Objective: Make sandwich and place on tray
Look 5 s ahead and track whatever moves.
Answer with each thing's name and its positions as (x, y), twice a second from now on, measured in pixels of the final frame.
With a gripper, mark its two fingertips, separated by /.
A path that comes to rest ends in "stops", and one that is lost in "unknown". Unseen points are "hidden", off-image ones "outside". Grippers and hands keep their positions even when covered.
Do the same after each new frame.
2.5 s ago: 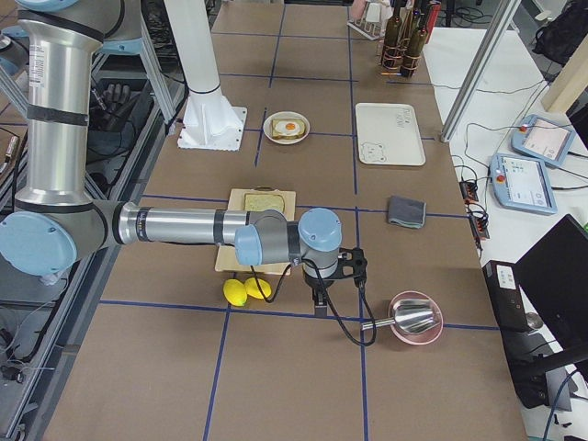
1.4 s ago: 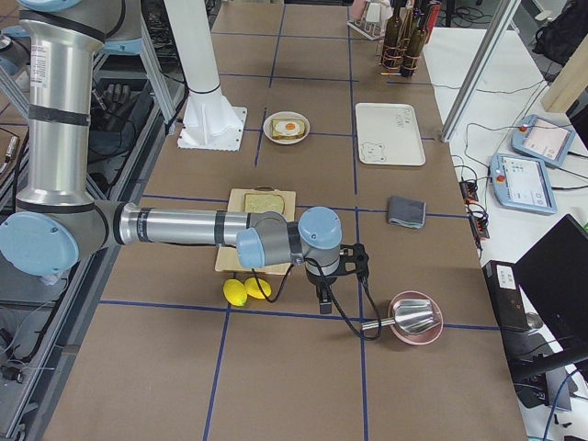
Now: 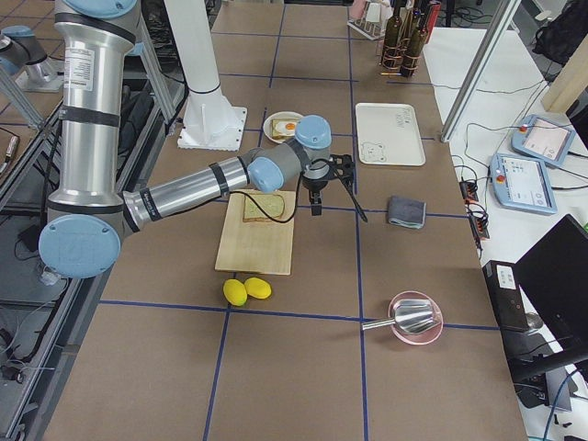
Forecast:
plain bread slice: (264, 208) (264, 208) (264, 208) (264, 208) (264, 208) (264, 208) (264, 208) (264, 208) (264, 202) (270, 182) (280, 152)
robot's right gripper: (315, 189)/(316, 215) (297, 183)/(297, 207) (282, 197)/(281, 218) (274, 207)/(273, 226) (270, 209)/(270, 223) (268, 211)/(267, 223) (266, 214)/(266, 223) (266, 218)/(266, 220) (266, 213)/(266, 215) (268, 194)/(268, 195) (282, 158)/(282, 160)

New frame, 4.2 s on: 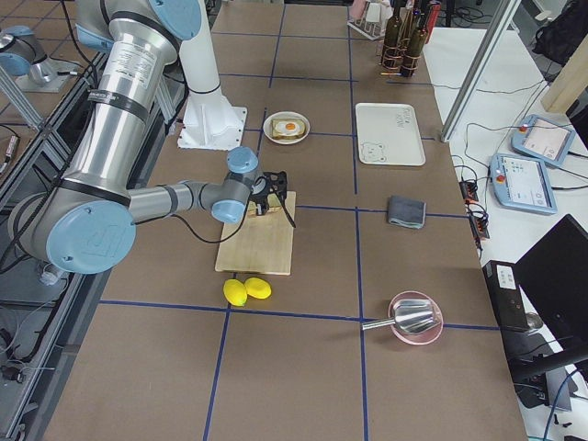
plain bread slice: (264, 199) (274, 169) (283, 143) (288, 124) stops
robot's left gripper: outside outside outside outside outside outside outside outside (338, 24)/(335, 30) (318, 58)/(318, 63) (296, 88)/(297, 94)
robot's right gripper: (266, 207)/(266, 209) (273, 179)/(273, 181) (289, 142)/(289, 143) (294, 122)/(294, 123) (292, 125)/(291, 127) (291, 126)/(291, 129) (300, 116)/(298, 134) (319, 129)/(321, 148) (334, 170)/(342, 190) (317, 234)/(328, 261) (297, 265)/(303, 297)

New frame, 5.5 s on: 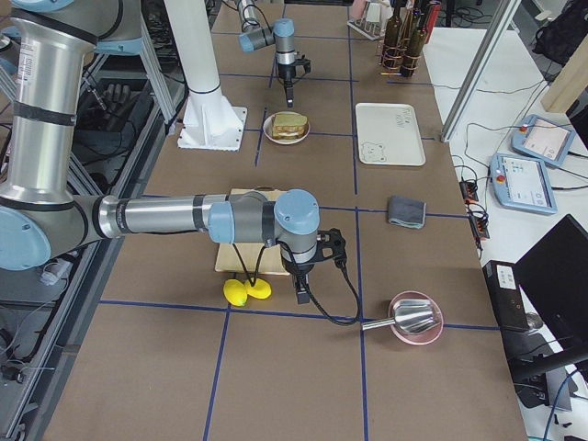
plain bread slice: (289, 120) (289, 120) (289, 120) (289, 120) (289, 120) (290, 120) (291, 121) (295, 118) (311, 107) (327, 97) (348, 99)
white plate with egg toast: (287, 128) (287, 128) (287, 128) (287, 128) (287, 128) (287, 128) (288, 128) (293, 126) (308, 115) (324, 105) (345, 107)
robot's left gripper: (287, 103)/(288, 110) (287, 109)/(287, 113) (287, 113)/(288, 117) (287, 116)/(288, 118) (287, 117)/(288, 118) (286, 117)/(287, 118) (285, 118)/(286, 119) (285, 117)/(285, 118) (290, 111)/(290, 111) (316, 96)/(316, 96) (343, 92)/(344, 92)

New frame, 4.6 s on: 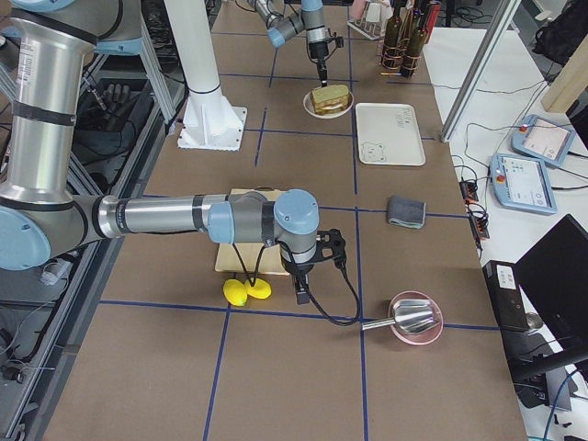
plain bread slice: (331, 94) (353, 100) (376, 107) (389, 113) (391, 117) (393, 122) stops
white plate with egg toast: (328, 102) (351, 108) (374, 114) (387, 120) (389, 125) (391, 129) stops
robot's left gripper: (323, 93)/(323, 93) (350, 93)/(350, 93) (371, 102)/(371, 102) (381, 109)/(381, 109) (383, 112)/(384, 113) (383, 111)/(385, 115) (383, 105)/(387, 110) (367, 85)/(367, 90) (350, 51)/(346, 58) (345, 14)/(340, 22) outside/(331, 0)

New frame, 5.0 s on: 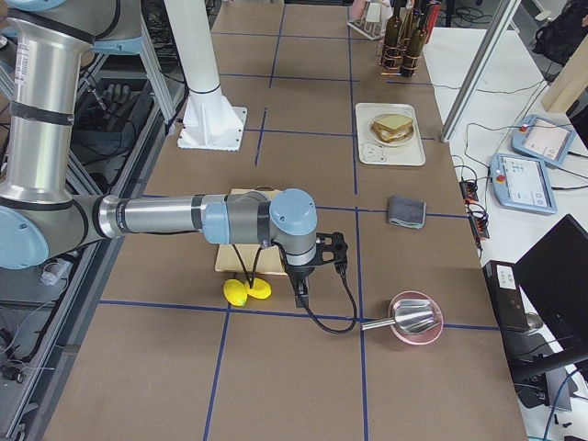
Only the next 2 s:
robot's left gripper: outside outside/(320, 2) outside stops

